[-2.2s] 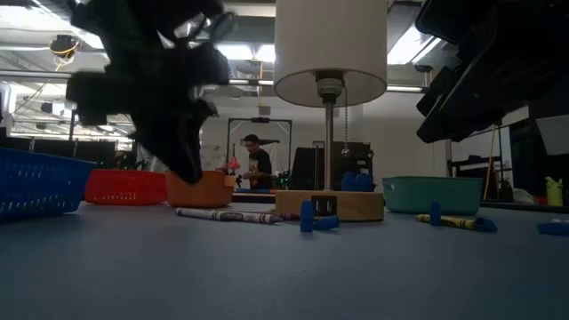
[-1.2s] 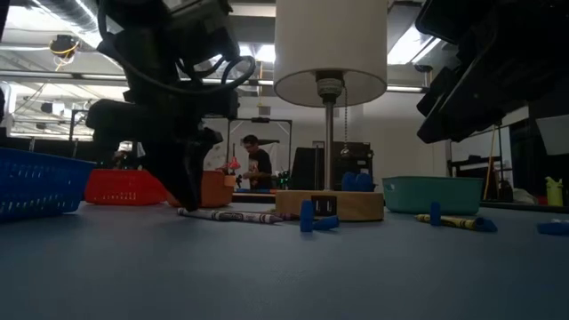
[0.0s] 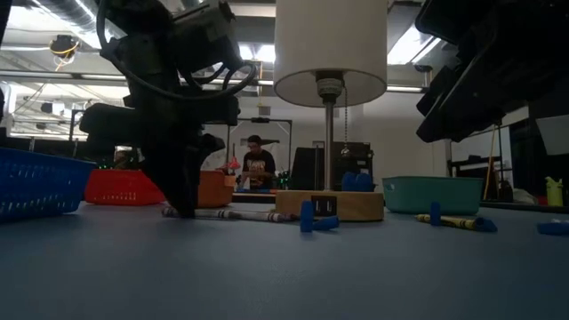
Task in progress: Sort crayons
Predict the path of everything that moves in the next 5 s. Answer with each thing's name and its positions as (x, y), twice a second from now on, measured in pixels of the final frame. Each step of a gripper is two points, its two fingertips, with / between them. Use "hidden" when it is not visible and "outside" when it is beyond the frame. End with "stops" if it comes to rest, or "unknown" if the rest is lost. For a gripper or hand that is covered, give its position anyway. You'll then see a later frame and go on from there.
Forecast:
white crayon: (199, 213) (227, 178) (264, 113) (295, 29) (295, 3) hidden hidden hidden hidden hidden hidden
robot's left gripper: (185, 226)/(184, 226) (194, 206)/(193, 206) (255, 116)/(254, 116) (298, 27)/(298, 26) outside outside outside outside outside outside outside
robot's right gripper: (434, 124)/(416, 141) outside outside outside outside outside outside outside outside outside (461, 116)/(459, 115)

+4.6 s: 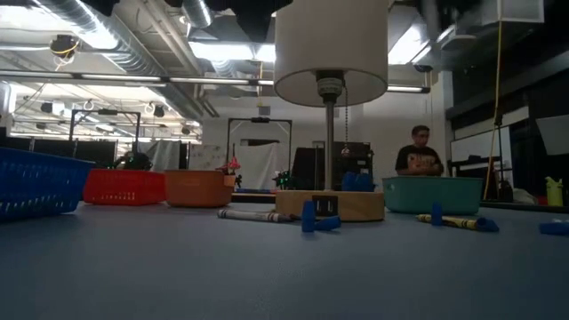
robot's left gripper: outside outside outside outside (316, 40)/(314, 32) (272, 144)/(271, 145) (253, 170)/(251, 172) (244, 182)/(241, 184) (241, 190)/(239, 193) (237, 214)/(234, 217) (233, 224)/(229, 227)
robot's right gripper: outside (463, 123)/(460, 122) (439, 123)/(438, 121) (440, 137)/(439, 135) (442, 139)/(441, 137) (441, 139)/(440, 137) (439, 142)/(435, 134) (430, 147)/(425, 135) (435, 154)/(429, 144) (453, 162)/(444, 158) (492, 164)/(481, 164)

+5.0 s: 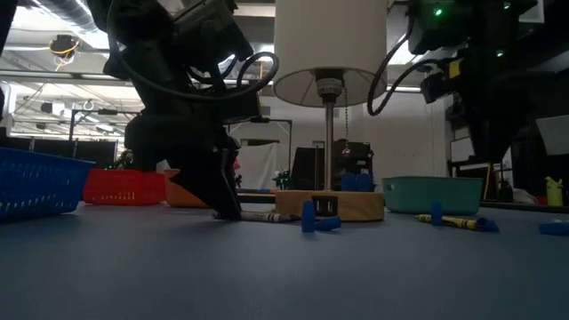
white crayon: (251, 216) (248, 215) (268, 196) (291, 178) hidden hidden hidden hidden hidden hidden hidden
robot's left gripper: (233, 224)/(229, 227) (228, 228)/(227, 228) (236, 221)/(235, 221) (294, 139)/(293, 138) outside outside outside outside outside outside outside
robot's right gripper: (492, 164)/(481, 164) (523, 155)/(501, 156) (542, 100)/(504, 108) (510, 11)/(487, 34) outside outside outside outside outside outside outside

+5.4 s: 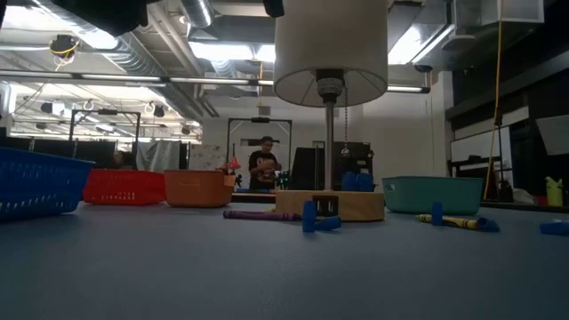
white crayon: hidden hidden hidden (469, 117) (462, 127) (454, 134) (450, 134) hidden hidden hidden hidden
robot's left gripper: outside outside (353, 4)/outside (353, 4)/outside (353, 4)/outside (353, 4)/outside (353, 4)/outside (353, 4)/outside (353, 4)/outside (341, 62)/(345, 52) (270, 187)/(271, 189)
robot's right gripper: outside outside (447, 70)/(444, 71) (455, 109)/(454, 107) (443, 126)/(443, 125) (428, 133)/(428, 132) (428, 133)/(428, 132) (429, 134)/(427, 129) (429, 136)/(427, 132) (442, 142)/(442, 140) (444, 142)/(443, 141)

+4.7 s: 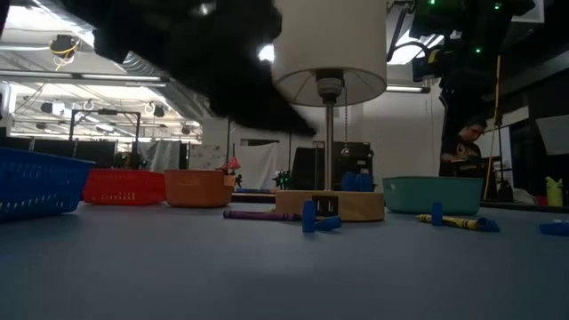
purple crayon: (262, 216) (262, 216) (262, 216) (260, 216) (260, 216) (257, 195) (248, 136) (223, 129) (210, 157) hidden hidden
robot's left gripper: (314, 130)/(316, 127) (256, 199)/(256, 202) (233, 214)/(233, 217) (230, 218)/(230, 220) (227, 221)/(227, 221) (226, 199)/(226, 199) (220, 142)/(220, 141) (203, 129)/(203, 129) (194, 156)/(195, 156) (192, 164)/(196, 166) (191, 164)/(196, 167)
robot's right gripper: (444, 142)/(443, 141) (444, 142)/(443, 141) (444, 142)/(443, 141) (444, 142)/(444, 142) (465, 144)/(463, 146) (474, 146)/(472, 147) (489, 147)/(485, 148) (488, 148)/(485, 148) (510, 142)/(502, 146) (560, 133)/(539, 136) outside

